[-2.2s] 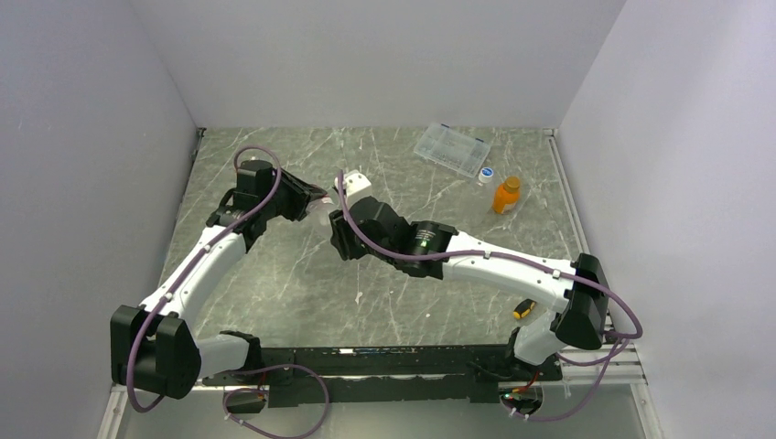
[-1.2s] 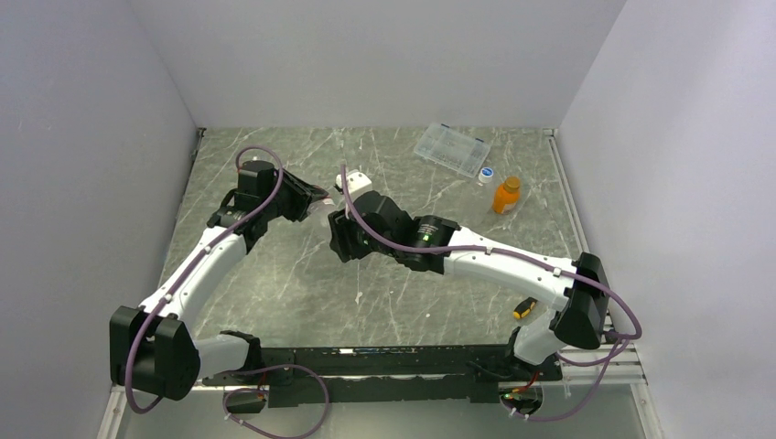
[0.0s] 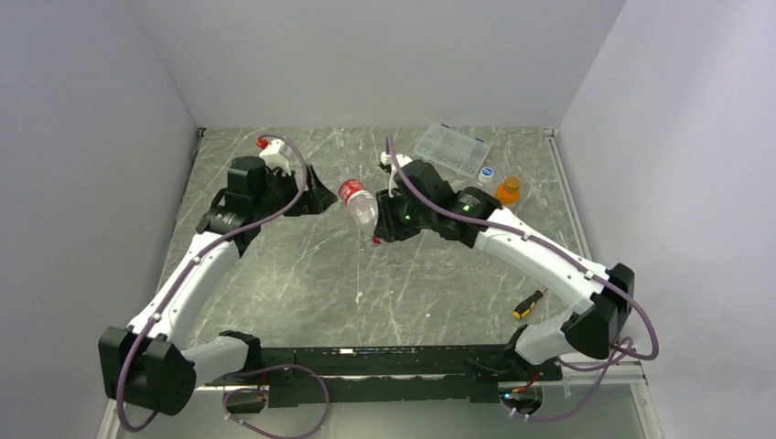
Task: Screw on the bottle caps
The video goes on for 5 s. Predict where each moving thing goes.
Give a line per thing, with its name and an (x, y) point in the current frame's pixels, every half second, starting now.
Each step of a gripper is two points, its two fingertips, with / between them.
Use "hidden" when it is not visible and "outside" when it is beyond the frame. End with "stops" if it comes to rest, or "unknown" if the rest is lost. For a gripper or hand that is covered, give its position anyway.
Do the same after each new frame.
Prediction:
clear bottle with red label: (360, 206) (373, 223) (381, 240) (383, 246) (374, 242) (338, 216) (293, 186) stops
robot's left gripper: (308, 198)/(336, 197) (354, 205)/(366, 246) (374, 223)/(375, 265) (378, 226)/(379, 267) (382, 239)/(384, 261) (338, 218)/(347, 230) (292, 177)/(307, 183) stops
robot's right gripper: (378, 233)/(386, 230) (398, 248)/(405, 244) (409, 262)/(416, 257) (407, 263)/(414, 258) (402, 256)/(411, 250) (412, 201)/(450, 192) (378, 239)/(407, 231) (369, 248)/(387, 242) (371, 243)/(388, 237) (372, 241)/(385, 237) (376, 238)/(385, 236)

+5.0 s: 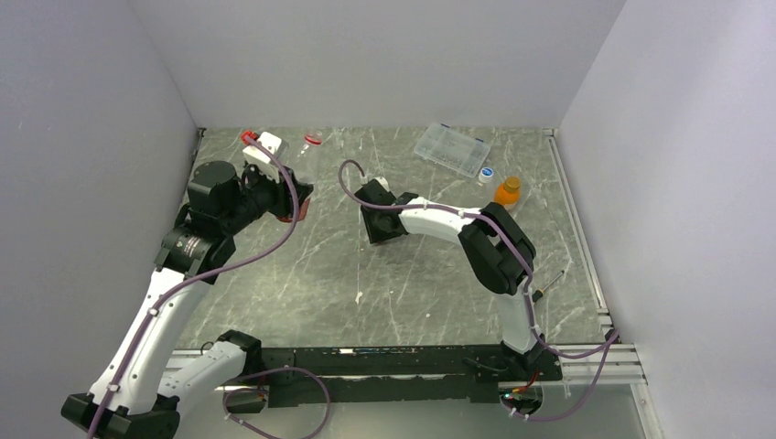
clear bottle with red label: (298, 184) (326, 200) (338, 216) (349, 233) (354, 243) (355, 249) (351, 245) (347, 236) (348, 219) (355, 226) (358, 251)
red bottle cap: (377, 238) hidden hidden (390, 206) (390, 209) (389, 214) (383, 212) (377, 209) (378, 201) (389, 204) (390, 226)
robot's left gripper: (298, 179)/(311, 186) (328, 197)/(337, 208) (353, 231)/(353, 245) (362, 236)/(361, 250) (365, 238)/(364, 252) (366, 243)/(364, 256) (362, 252)/(361, 264) (351, 228)/(356, 241) (343, 211)/(351, 224) (356, 218)/(362, 232) (370, 260)/(368, 273)
robot's right gripper: (375, 238)/(385, 236) (398, 189)/(407, 188) (401, 192)/(405, 188) (393, 206)/(394, 201) (391, 214)/(391, 208) (390, 219)/(391, 212) (386, 228)/(390, 220) (376, 211)/(383, 207) (374, 198)/(382, 201) (380, 178)/(411, 177) (400, 239)/(414, 215)

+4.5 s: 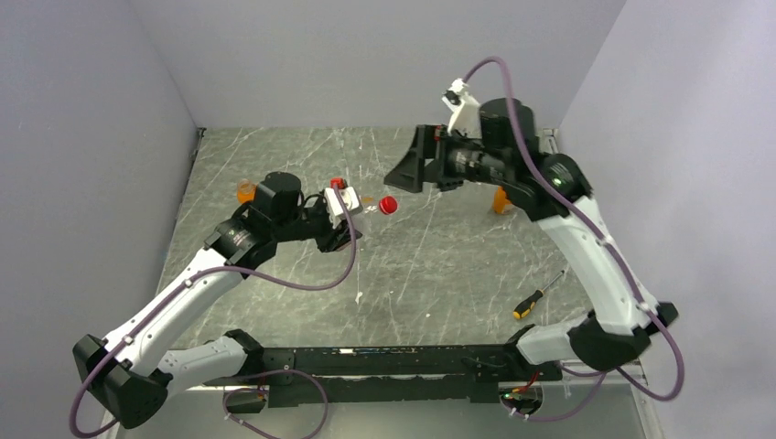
clear bottle with red label: (355, 228) (358, 253) (360, 270) (358, 258) (355, 228) (354, 218) (366, 251) (366, 256) (365, 258) (361, 241) (357, 222)
red bottle cap: (388, 205) (390, 227) (391, 242) (388, 230) (385, 205) (387, 198) (396, 223) (395, 226) (393, 227) (389, 214) (385, 201)
robot's left gripper: (357, 221)/(362, 235) (370, 261)/(368, 274) (369, 267)/(366, 280) (369, 257)/(368, 270) (355, 215)/(361, 228) (356, 210)/(363, 224) (375, 247)/(374, 259) (376, 254)/(374, 265) (375, 253)/(374, 265) (363, 224)/(367, 237) (355, 211)/(361, 225)
robot's right gripper: (385, 179)/(415, 175) (398, 242)/(411, 218) (386, 251)/(393, 233) (386, 239)/(392, 230) (374, 200)/(384, 198) (366, 187)/(400, 184) (401, 221)/(419, 202) (394, 233)/(405, 217) (393, 229)/(399, 222) (385, 208)/(394, 205) (373, 199)/(395, 197)

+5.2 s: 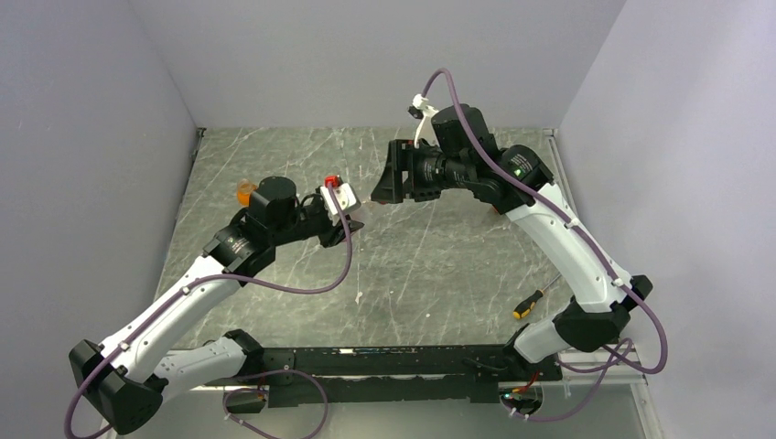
clear bottle with red label: (355, 216) (358, 216) (397, 200) (429, 186) (443, 178) stops
red bottle cap: (383, 196) hidden hidden hidden (451, 153) (451, 156) (450, 155) (449, 154) (449, 154) hidden hidden
robot's left gripper: (357, 210)/(363, 223) (361, 210)/(367, 224) (348, 195)/(369, 227) (332, 189)/(359, 215) (326, 187)/(354, 212) (326, 187)/(354, 211) (325, 188)/(353, 213) (325, 188)/(353, 213) (289, 184)/(325, 194) (224, 193)/(259, 183) (228, 194)/(260, 182)
robot's right gripper: (373, 195)/(396, 193) (377, 198)/(386, 197) (412, 184)/(424, 183) (435, 160)/(446, 160) (445, 157)/(456, 157) (445, 162)/(456, 161) (441, 162)/(457, 161) (437, 163)/(459, 162) (431, 146)/(469, 145) (408, 164)/(448, 156) (398, 184)/(437, 172)

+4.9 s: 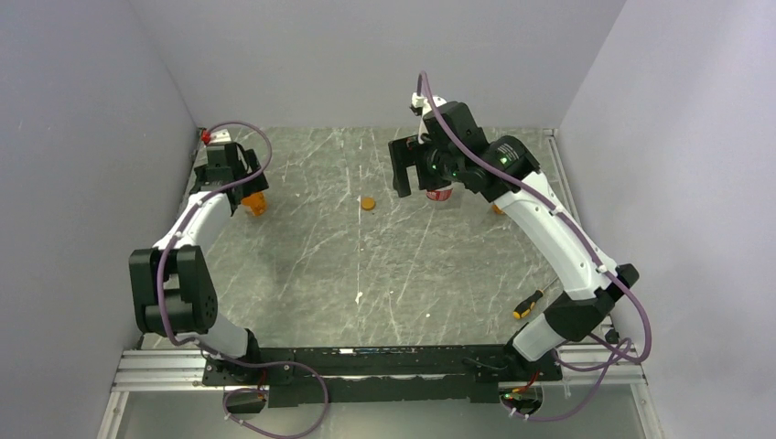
orange bottle: (251, 198) (251, 198) (265, 196) (341, 225) (354, 241) (357, 249) (355, 248) (350, 245) (349, 246) (347, 246) (349, 239)
robot's left gripper: (225, 194)/(258, 183) (232, 201)/(261, 188) (254, 196)/(274, 190) (343, 211)/(353, 223) (361, 242)/(364, 262) (360, 241)/(364, 262) (357, 240)/(362, 261) (351, 234)/(358, 256) (347, 235)/(354, 257) (347, 235)/(355, 257) (347, 218)/(359, 249)
robot's right gripper: (396, 184)/(435, 173) (396, 188)/(434, 176) (394, 193)/(432, 181) (377, 202)/(409, 184) (365, 212)/(388, 199) (350, 225)/(372, 213) (355, 225)/(370, 218) (353, 222)/(360, 219) (355, 223)/(365, 220) (355, 225)/(356, 225) (370, 216)/(370, 216)

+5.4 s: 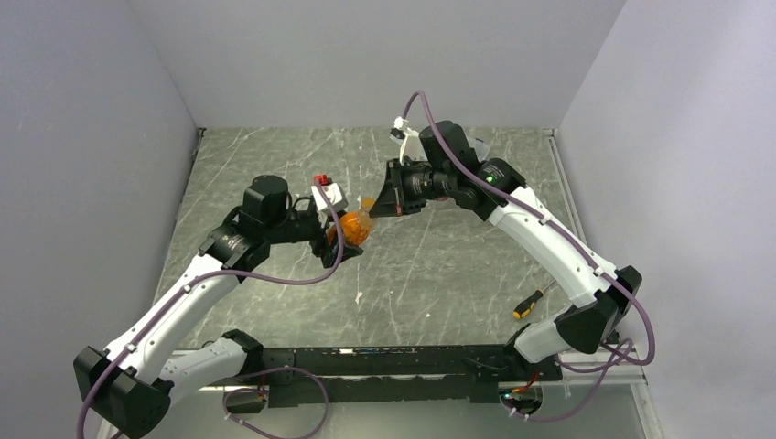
orange bottle: (352, 228) (348, 222) (315, 197) (268, 165) (260, 161) (264, 162) (268, 163) (283, 166) (328, 194) (342, 207) (356, 219)
orange bottle cap: (367, 204) (367, 204) (367, 204) (367, 204) (367, 204) (367, 204) (367, 205) (368, 206) (399, 155) (393, 178) (388, 201)
robot's left gripper: (351, 219)/(362, 250) (350, 223)/(359, 247) (307, 200)/(327, 215) (253, 168)/(282, 175) (250, 172)/(280, 179) (253, 171)/(282, 179) (257, 172)/(286, 180) (276, 174)/(301, 187) (327, 199)/(338, 220) (360, 226)/(359, 249) (367, 227)/(363, 251)
robot's right gripper: (371, 213)/(372, 213) (371, 211)/(372, 211) (366, 182)/(401, 179) (357, 208)/(387, 201) (358, 201)/(381, 195) (360, 206)/(379, 201) (360, 206)/(376, 202) (363, 206)/(374, 203) (393, 152)/(406, 151) (401, 195)/(407, 192) (392, 210)/(393, 206)

